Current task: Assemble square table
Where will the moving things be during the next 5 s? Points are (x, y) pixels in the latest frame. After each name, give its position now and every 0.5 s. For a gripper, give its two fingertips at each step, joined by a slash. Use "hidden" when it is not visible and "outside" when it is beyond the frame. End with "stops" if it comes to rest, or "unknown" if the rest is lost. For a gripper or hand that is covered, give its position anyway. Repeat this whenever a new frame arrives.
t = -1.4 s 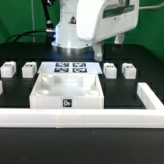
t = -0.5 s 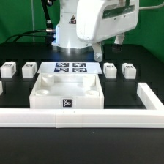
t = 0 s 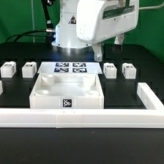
white square tabletop: (67, 91) (67, 91) (67, 91) (67, 92) (64, 93) (63, 94) (74, 94) (100, 97) (111, 98) (113, 99) (113, 99)
gripper: (101, 60)/(115, 53) (68, 69)/(73, 61) (63, 74)/(60, 66) (72, 88)/(73, 78) (72, 85)/(73, 82) (72, 84)/(72, 83) (73, 84)/(73, 83) (103, 86)/(103, 86) (111, 89)/(110, 88) (111, 92)/(109, 85) (112, 94)/(109, 83)

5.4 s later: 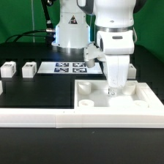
white table leg: (129, 71) (129, 71) (129, 71) (129, 71) (129, 71) (129, 71) (129, 71) (131, 71) (133, 71) (133, 63) (133, 50)
gripper: (112, 94)/(109, 83) (114, 72)/(118, 64) (121, 66)/(135, 60) (126, 65)/(147, 63) (124, 62)/(145, 62) (124, 62)/(145, 62) (123, 64)/(144, 64) (123, 69)/(143, 69) (129, 69)/(137, 69) (128, 69)/(137, 69) (128, 39)/(137, 39)

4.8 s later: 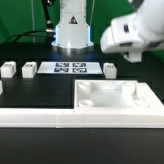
white table leg: (133, 55) (132, 42) (132, 30) (137, 30) (143, 35) (148, 46) (154, 58) (154, 68) (140, 76) (147, 80) (147, 84)
gripper: (127, 53)/(136, 52) (129, 44)/(139, 43) (125, 28)/(135, 27) (126, 38)/(137, 36) (129, 35)/(141, 34) (127, 39)/(139, 39) (149, 64)/(161, 63) (149, 67)/(161, 66) (127, 80)/(139, 78) (137, 81)/(148, 79) (137, 87)/(148, 84)

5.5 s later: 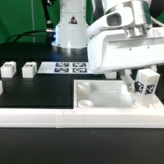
white table leg: (146, 89) (143, 89) (141, 88) (139, 88) (139, 88) (139, 88) (143, 87) (143, 87) (143, 88) stops
gripper: (136, 91)/(147, 89) (132, 92)/(151, 88) (129, 92)/(154, 88) (129, 92)/(154, 87) (131, 84)/(157, 76) (134, 88)/(160, 77) (140, 85)/(152, 81) (137, 85)/(152, 83) (136, 84)/(151, 87) (137, 83)/(148, 87) (142, 82)/(150, 87)

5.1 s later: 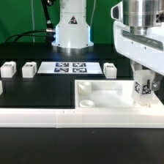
gripper: (140, 81)/(153, 88) (135, 82)/outside (129, 86)/(162, 86) (134, 86)/(156, 86) (136, 86)/(151, 87) (137, 84)/(145, 89) (135, 84)/(140, 90) (136, 84)/(162, 90) (132, 86)/outside (138, 87)/(161, 88) (138, 88)/(153, 90)

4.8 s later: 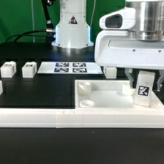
gripper: (138, 88)/(153, 89) (139, 88)/(151, 91) (146, 88)/(150, 93) (143, 84)/(158, 92) (138, 85)/outside (131, 89)/(163, 89) (132, 91)/(162, 89) (137, 91)/(150, 91) (138, 90)/(150, 93) (142, 90)/(146, 96) (142, 84)/(155, 96)

